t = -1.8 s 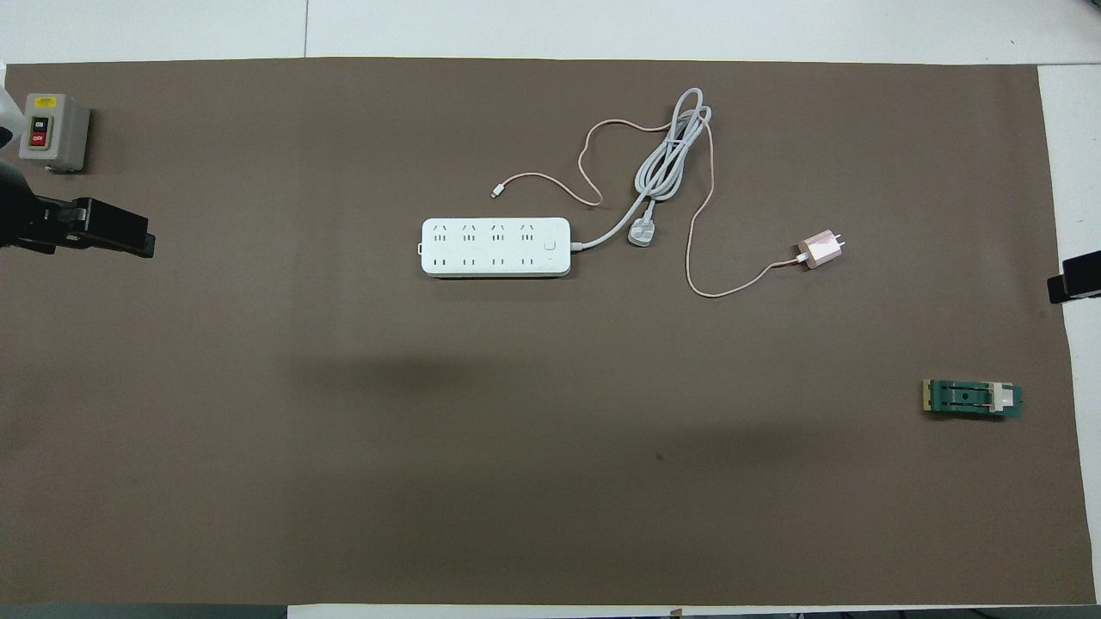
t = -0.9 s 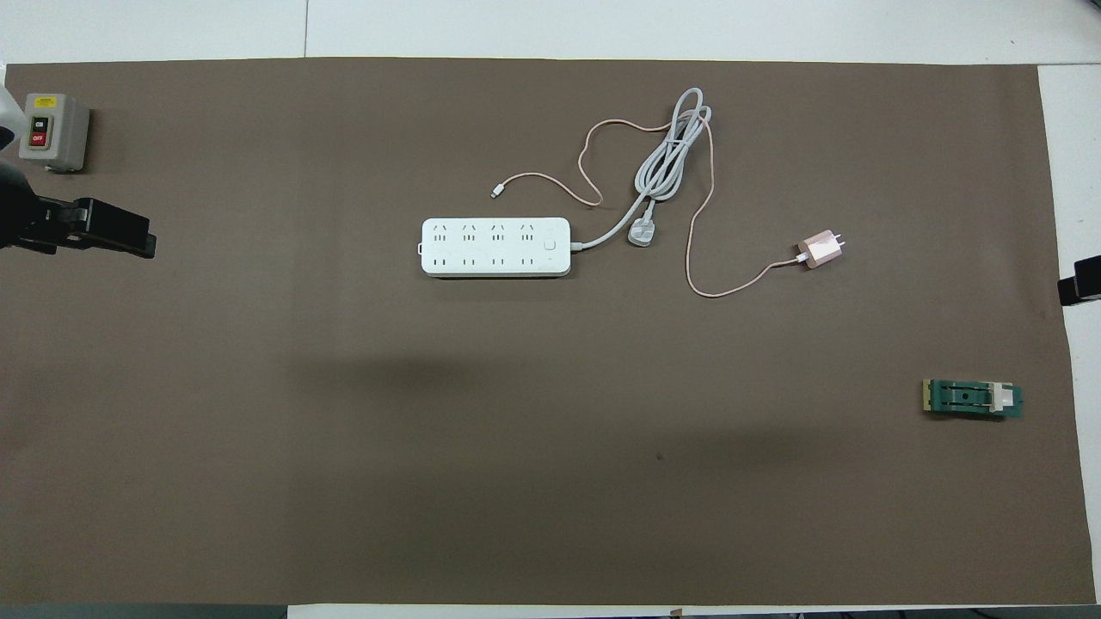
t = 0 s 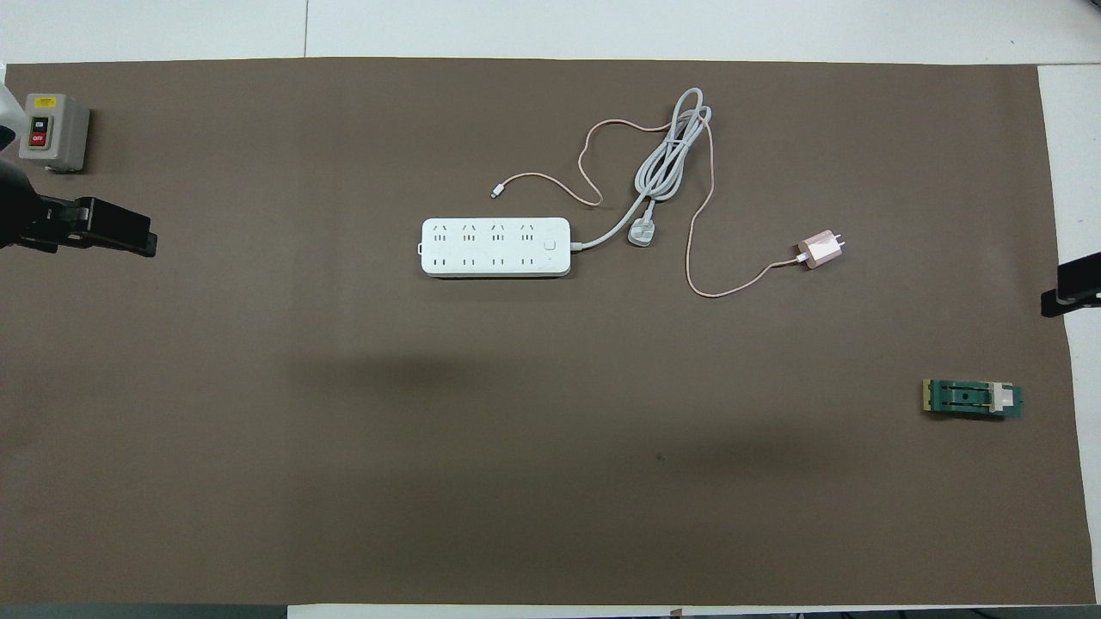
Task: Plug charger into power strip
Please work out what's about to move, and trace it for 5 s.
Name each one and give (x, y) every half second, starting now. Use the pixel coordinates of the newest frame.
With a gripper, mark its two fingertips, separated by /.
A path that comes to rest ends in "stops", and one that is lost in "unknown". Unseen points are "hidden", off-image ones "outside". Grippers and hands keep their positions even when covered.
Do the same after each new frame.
left gripper: (157, 242)/(151, 253) (178, 247)/(172, 258) (260, 267)/(253, 272) (336, 270)/(328, 275) (379, 284)/(371, 299) (495, 290)/(493, 303) (529, 265)/(532, 278) (543, 252)/(546, 267) (548, 248)/(551, 268) stops
right gripper: (1043, 297)/(1044, 313) (983, 265)/(1059, 310) (918, 217)/(975, 277) (873, 202)/(912, 265) (854, 204)/(886, 269) (835, 221)/(866, 284) (823, 226)/(853, 287) (817, 225)/(847, 285) (812, 227)/(841, 283) (810, 234)/(832, 277) (811, 240)/(827, 272)

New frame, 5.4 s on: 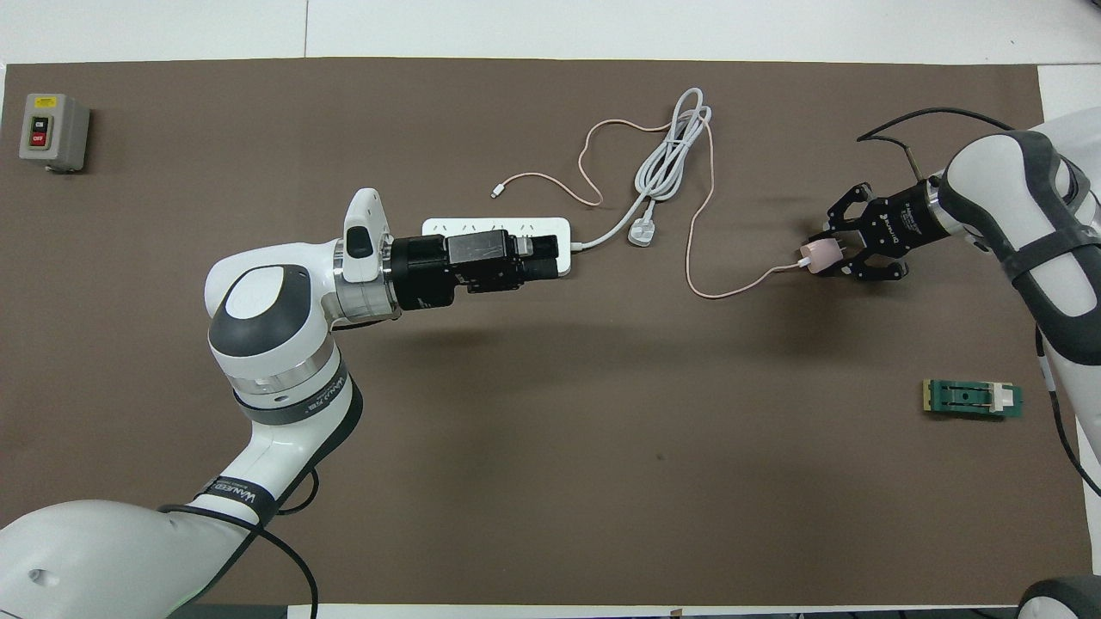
pink charger: (822, 254) (821, 250) (793, 239) (751, 225) (692, 227) (617, 225) (611, 221) (611, 222) (618, 230) (626, 240) (624, 241)
left gripper: (557, 246)/(557, 268) (557, 243)/(557, 263) (557, 241)/(557, 262) (558, 239)/(556, 260) (568, 238)/(566, 259) (614, 234)/(607, 256) stops
right gripper: (810, 241)/(826, 273) (809, 233)/(824, 269) (781, 221)/(794, 260) (739, 205)/(750, 248) (680, 203)/(690, 251) (607, 201)/(616, 251) (600, 198)/(610, 247) (601, 200)/(611, 248) (607, 208)/(617, 255) (614, 218)/(622, 264) (612, 219)/(621, 267)

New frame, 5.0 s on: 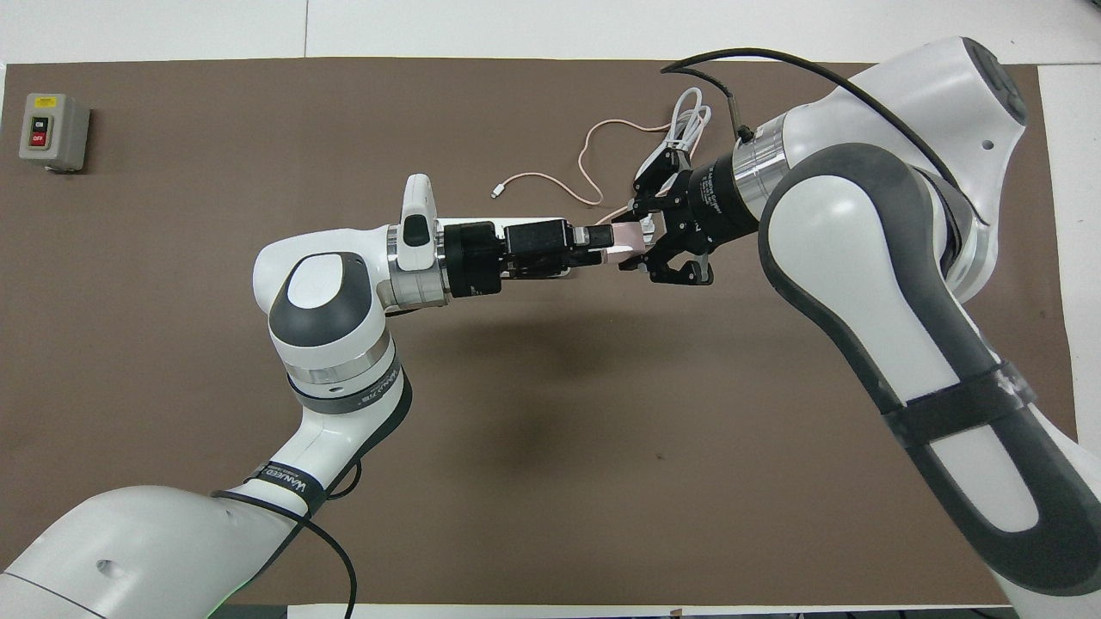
pink charger: (624, 241) (624, 242) (624, 242) (624, 242) (624, 242) (624, 242) (624, 242) (624, 242) (625, 243) (623, 241) (592, 222)
left gripper: (611, 236)/(602, 256) (613, 233)/(599, 254) (618, 237)/(605, 254) (625, 239)/(612, 254) (635, 239)/(623, 253) (635, 237)/(623, 252) (632, 237)/(620, 251) (633, 237)/(622, 250) (634, 238)/(623, 249) (631, 236)/(622, 247) (601, 216)/(592, 228)
right gripper: (612, 218)/(621, 267) (611, 223)/(621, 270) (611, 224)/(621, 270) (611, 224)/(621, 270) (611, 224)/(621, 270) (611, 224)/(621, 270) (611, 224)/(621, 270) (611, 224)/(621, 270) (611, 221)/(622, 273) (613, 211)/(627, 281) (620, 202)/(637, 287)

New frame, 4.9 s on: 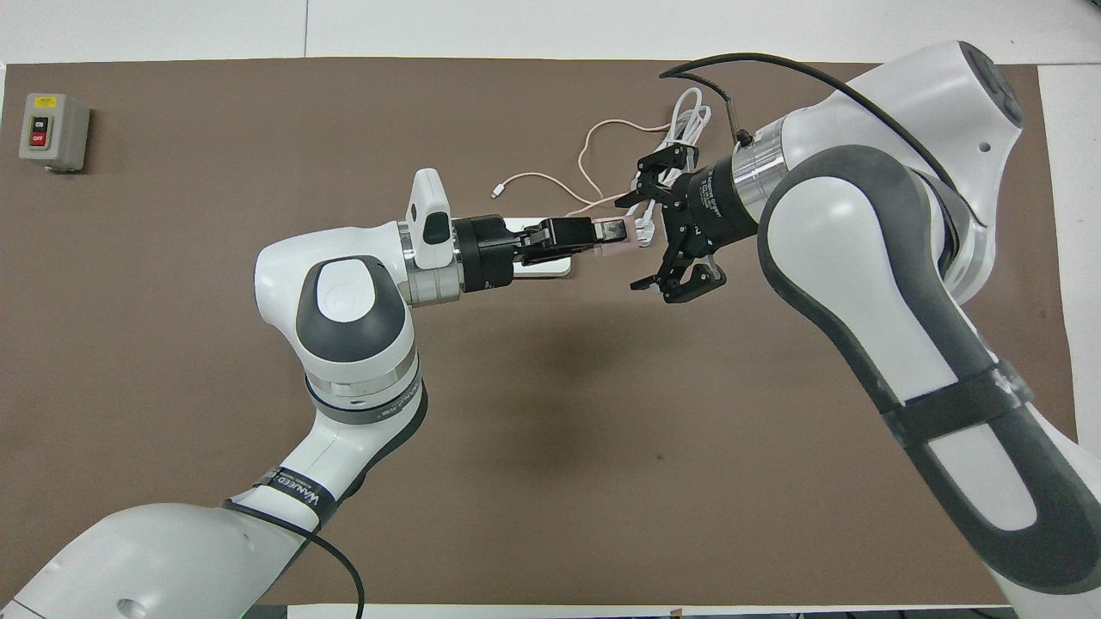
pink charger: (616, 234) (543, 201) (495, 213) (365, 286) (324, 293) (284, 288) (274, 278) (302, 262) (355, 231) (373, 203) (332, 157)
left gripper: (624, 229)/(616, 241) (551, 192)/(543, 206) (505, 203)/(495, 218) (379, 274)/(363, 287) (340, 283)/(320, 295) (298, 276)/(274, 291) (287, 264)/(263, 291) (310, 248)/(295, 278) (359, 215)/(350, 246) (376, 187)/(369, 218) (334, 141)/(329, 172)
right gripper: (614, 203)/(631, 287) (633, 201)/(651, 285) (664, 200)/(690, 283) (775, 214)/(827, 287) (832, 225)/(892, 280) (935, 238)/(964, 246) (973, 254)/(978, 265) (1002, 276)/(1005, 290) (1031, 286)/(1034, 301) stops

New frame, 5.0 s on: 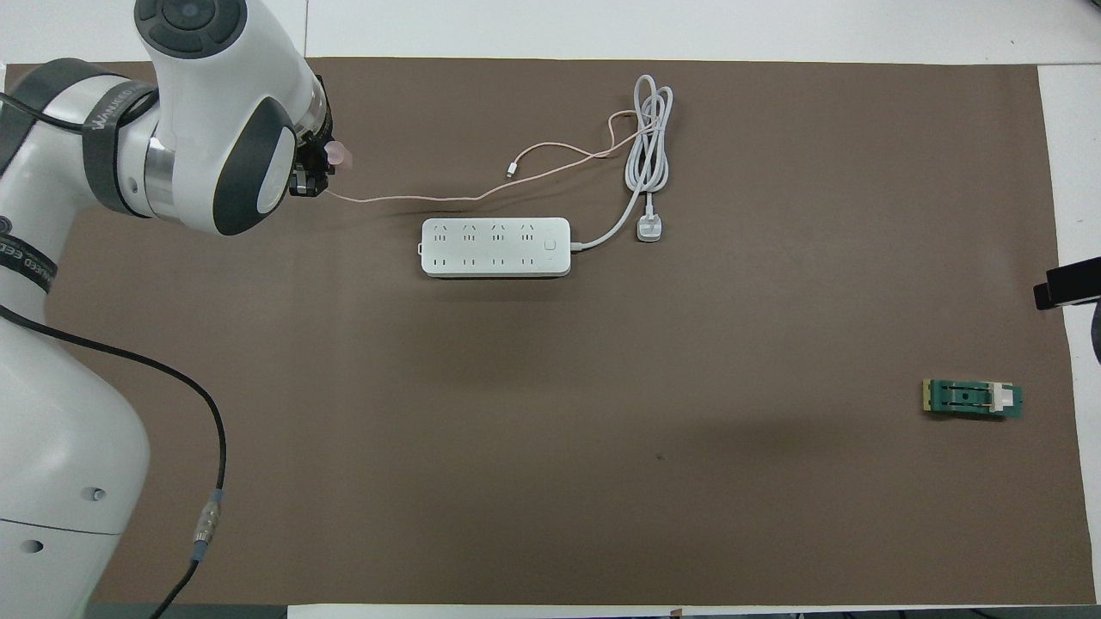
pink charger: (332, 156) (363, 182) (397, 210) (419, 236) (428, 249) (438, 258) stops
left gripper: (334, 141)/(329, 172) (365, 168)/(359, 198) (399, 196)/(392, 225) (421, 222)/(414, 251) (430, 235)/(423, 262) (439, 245)/(432, 271) stops

